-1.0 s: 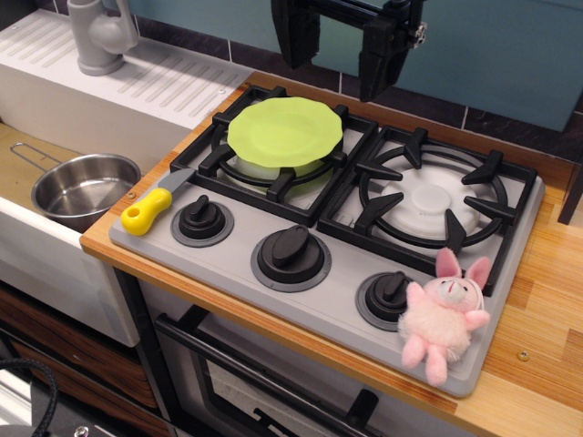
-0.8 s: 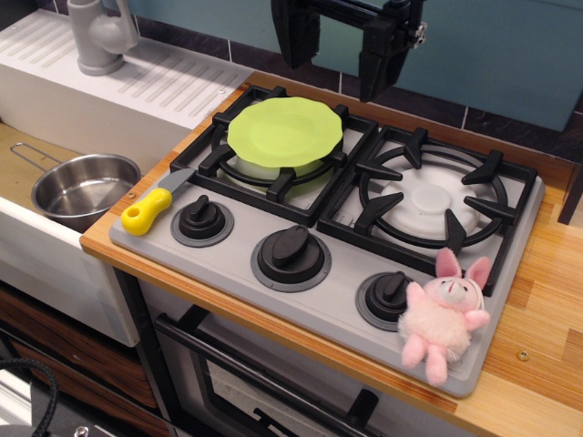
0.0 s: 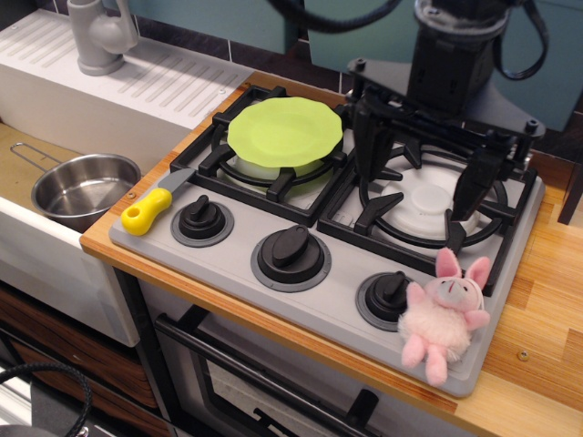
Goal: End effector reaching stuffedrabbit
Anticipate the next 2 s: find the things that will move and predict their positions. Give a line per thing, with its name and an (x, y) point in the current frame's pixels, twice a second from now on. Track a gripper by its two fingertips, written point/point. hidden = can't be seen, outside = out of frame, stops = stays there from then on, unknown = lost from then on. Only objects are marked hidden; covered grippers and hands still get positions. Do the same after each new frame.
pink stuffed rabbit: (445, 316) (445, 316) (445, 316) (454, 315) (463, 313)
black robot gripper: (368, 180)/(460, 219) (392, 251)/(490, 292) (401, 311)/(492, 353) (414, 317)/(500, 359) (426, 322)/(508, 365)

